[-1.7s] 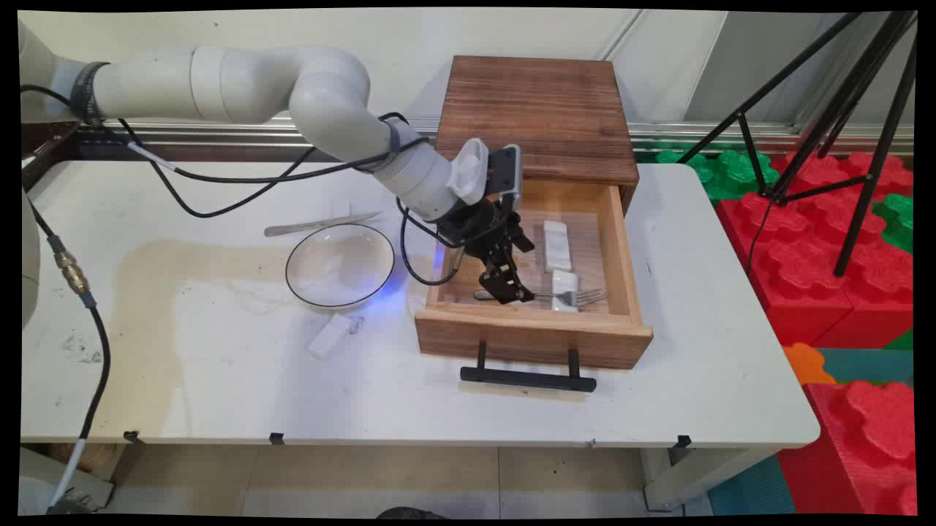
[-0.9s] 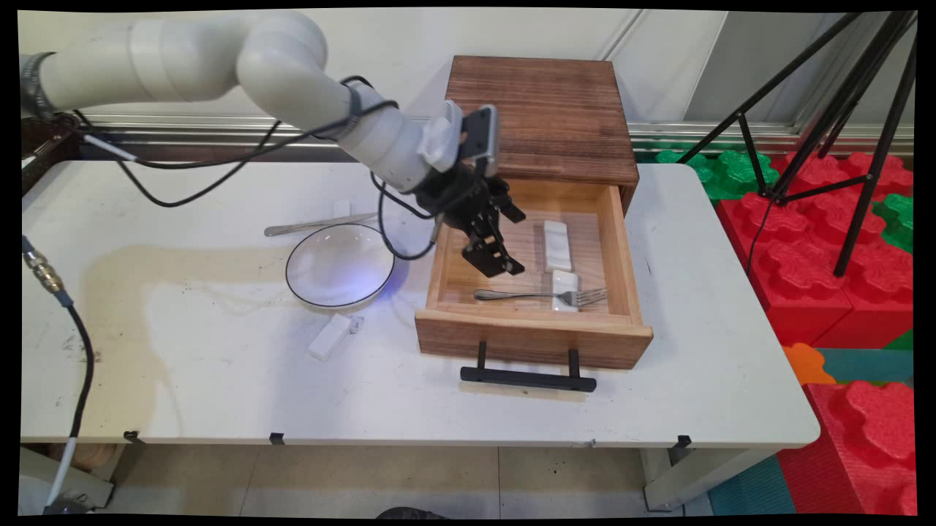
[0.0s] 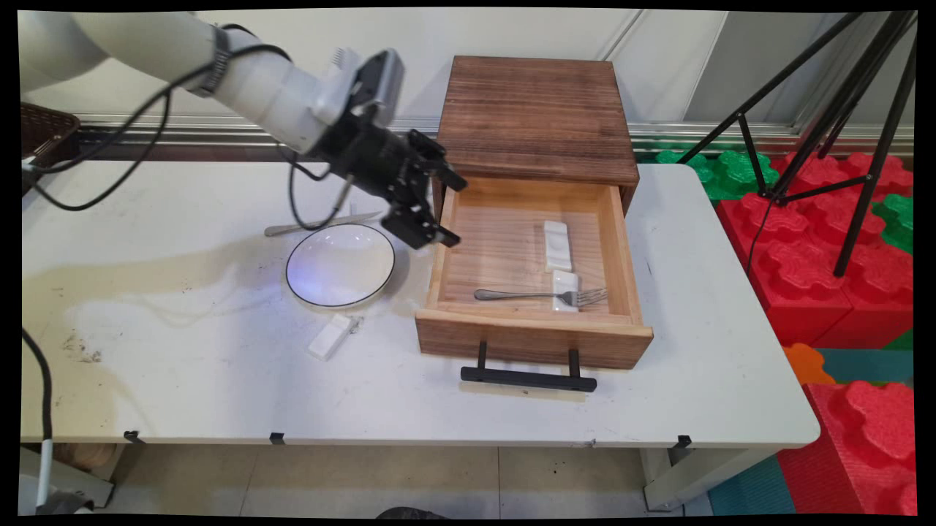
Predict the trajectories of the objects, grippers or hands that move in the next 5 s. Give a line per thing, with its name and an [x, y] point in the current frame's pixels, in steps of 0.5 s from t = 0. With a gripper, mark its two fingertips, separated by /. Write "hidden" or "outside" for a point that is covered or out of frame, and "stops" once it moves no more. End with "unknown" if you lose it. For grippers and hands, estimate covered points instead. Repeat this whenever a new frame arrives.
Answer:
black two-finger gripper: [456, 240]/[464, 184] [408, 231]/[420, 175] [364, 224]/[378, 169] [330, 216]/[342, 165] [306, 209]/[313, 161] [287, 210]/[292, 164] [277, 221]/[282, 177] [276, 232]/[283, 189] [285, 236]/[293, 195] [294, 237]/[302, 197] [302, 237]/[310, 199]

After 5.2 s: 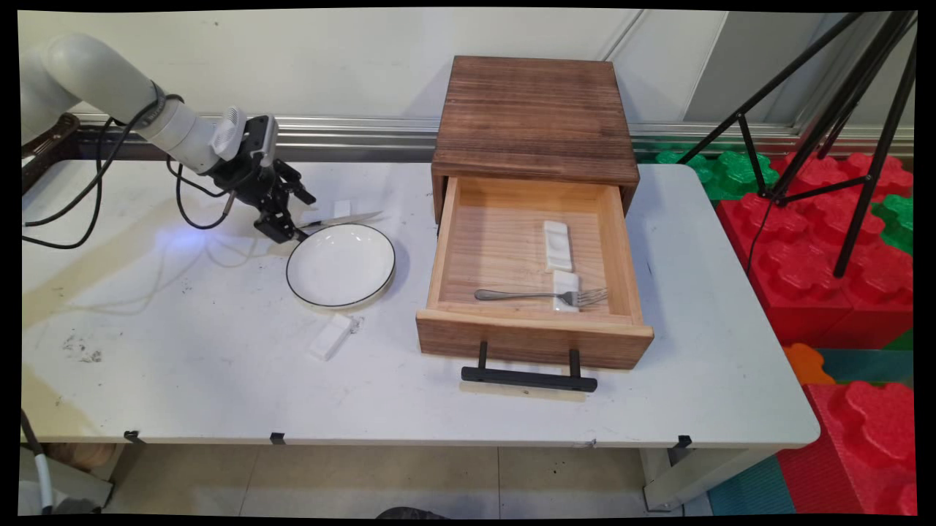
silver table knife: [323, 224] [323, 223] [323, 222] [319, 210] [319, 194] [341, 174] [374, 161] [422, 161] [473, 170] [513, 189] [541, 214]
black two-finger gripper: [306, 237]/[313, 200] [316, 228]/[319, 216] [315, 227]/[318, 219] [312, 216]/[315, 208] [310, 201]/[313, 192] [329, 184]/[333, 174] [360, 172]/[364, 162] [407, 174]/[411, 163] [457, 182]/[462, 172] [499, 200]/[501, 189] [530, 224]/[533, 214]

